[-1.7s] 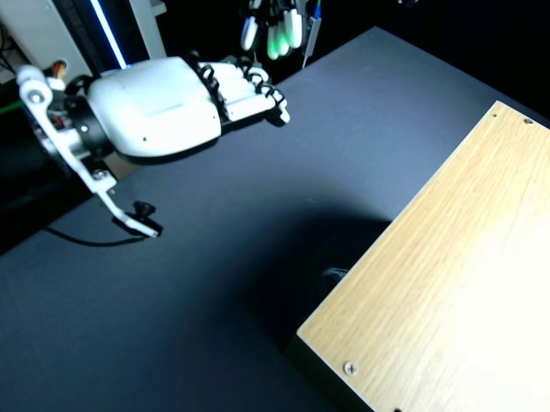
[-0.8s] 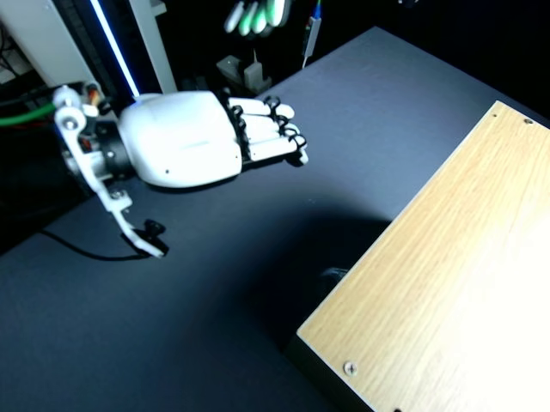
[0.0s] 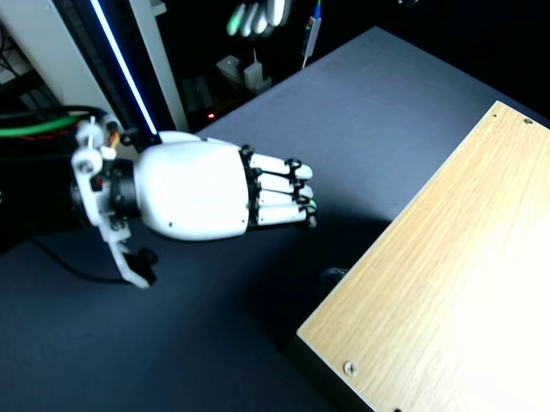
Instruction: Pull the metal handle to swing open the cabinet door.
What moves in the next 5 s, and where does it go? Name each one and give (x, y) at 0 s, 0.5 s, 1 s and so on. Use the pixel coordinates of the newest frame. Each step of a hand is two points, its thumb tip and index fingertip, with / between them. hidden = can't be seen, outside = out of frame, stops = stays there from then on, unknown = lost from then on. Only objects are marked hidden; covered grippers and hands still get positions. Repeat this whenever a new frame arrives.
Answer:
reddish-brown cabinet door with metal handle: (368, 261) (368, 261) (368, 261) (368, 261) (368, 261) (368, 261) (368, 261) (368, 261) (368, 261) (367, 259) (360, 248)
left robot hand: (242, 149)/(311, 173) (259, 154)/(323, 195) (266, 183)/(326, 237) (266, 209)/(322, 268) (267, 224)/(318, 285) (271, 236)/(317, 297) (278, 235)/(321, 294) (293, 236)/(329, 294) (300, 236)/(334, 293) (297, 232)/(331, 289) (285, 217)/(313, 275)

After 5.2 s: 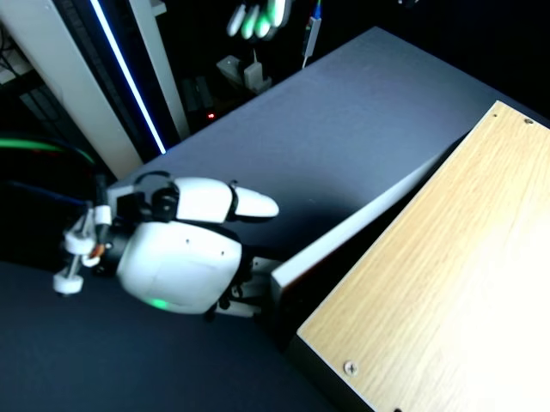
reddish-brown cabinet door with metal handle: (357, 241) (352, 234) (352, 234) (352, 234) (352, 234) (352, 234) (352, 234) (352, 234) (352, 234) (350, 231) (344, 219)
left robot hand: (278, 209)/(304, 267) (263, 195)/(290, 257) (247, 191)/(279, 251) (228, 191)/(270, 247) (209, 212)/(255, 268) (193, 234)/(242, 287) (185, 259)/(237, 309) (210, 274)/(259, 326) (235, 269)/(282, 324) (250, 263)/(290, 318) (246, 238)/(295, 289)

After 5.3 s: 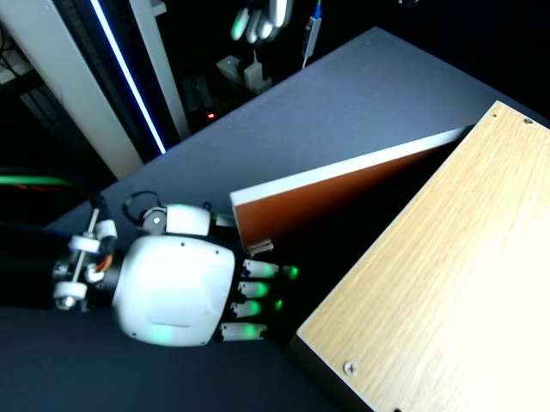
reddish-brown cabinet door with metal handle: (341, 212) (339, 205) (337, 196) (336, 186) (337, 175) (340, 165) (345, 156) (350, 150) (356, 145) (361, 141) (365, 138)
left robot hand: (244, 223)/(297, 272) (241, 210)/(296, 254) (235, 192)/(294, 231) (227, 176)/(290, 207) (217, 162)/(281, 183) (217, 144)/(280, 159) (229, 128)/(283, 138) (238, 119)/(281, 126) (244, 110)/(284, 116) (252, 99)/(289, 104) (262, 95)/(296, 100)

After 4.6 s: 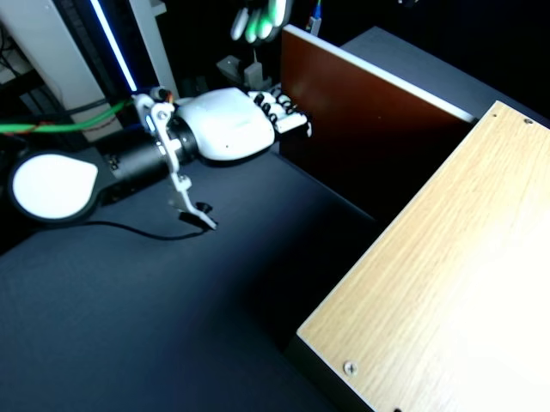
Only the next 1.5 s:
left robot hand: (254, 96)/(290, 101) (264, 94)/(297, 99) (274, 93)/(304, 97) (279, 92)/(308, 96)

